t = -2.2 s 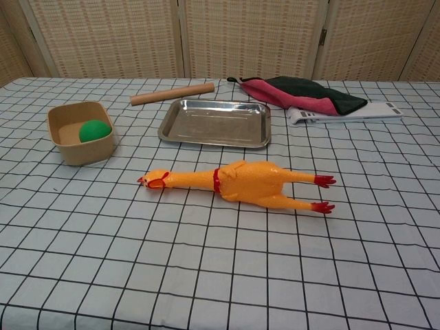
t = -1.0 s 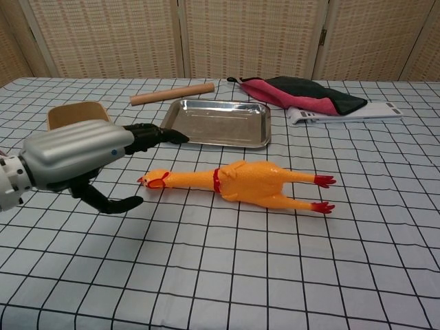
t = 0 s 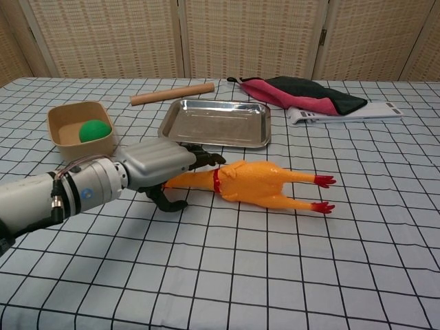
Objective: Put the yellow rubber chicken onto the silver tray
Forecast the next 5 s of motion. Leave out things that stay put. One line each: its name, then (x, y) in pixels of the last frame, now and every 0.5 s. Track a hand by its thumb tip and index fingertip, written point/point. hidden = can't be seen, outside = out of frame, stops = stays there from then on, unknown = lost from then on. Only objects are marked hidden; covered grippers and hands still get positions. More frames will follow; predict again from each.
yellow rubber chicken: (242, 184) (244, 187) (252, 185) (253, 171) (247, 164) (244, 157) (243, 148) (249, 137) (250, 139) (243, 143) (255, 138)
left robot hand: (187, 204)/(225, 162) (196, 190)/(212, 177) (198, 180)/(207, 185) (188, 178)/(199, 184) (178, 171)/(189, 178) (174, 166)/(185, 173) (173, 163)/(184, 170) (177, 168)/(187, 177) (166, 169)/(173, 180) (152, 166)/(163, 176) (155, 170)/(165, 181)
right robot hand: outside outside outside outside (412, 210)/(322, 89) (346, 204)/(276, 97) (274, 190)/(229, 107) (254, 158)/(221, 112) (263, 169)/(224, 108) (280, 200)/(221, 91) (265, 167)/(221, 104)

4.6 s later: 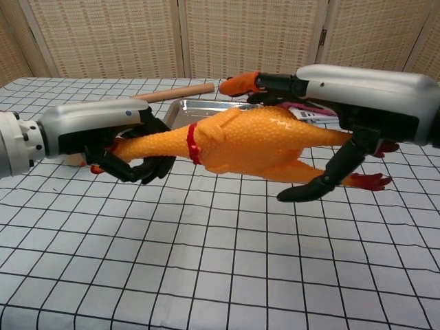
yellow rubber chicken: (243, 144) (258, 136) (250, 137) (239, 136) (238, 127) (234, 108) (235, 104) (237, 119) (229, 128) (223, 125) (221, 123)
left robot hand: (152, 166)/(163, 177) (156, 171)/(166, 181) (148, 160)/(157, 172) (141, 150)/(148, 163) (158, 144)/(164, 149) (174, 126)/(180, 128) (186, 126)/(195, 125) (192, 119)/(206, 89) (180, 133)/(197, 102) (169, 139)/(191, 113) (175, 129)/(204, 96)
right robot hand: (278, 197)/(220, 89) (262, 159)/(221, 107) (281, 182)/(226, 93) (316, 182)/(250, 60) (419, 176)/(399, 63) outside outside outside outside outside outside

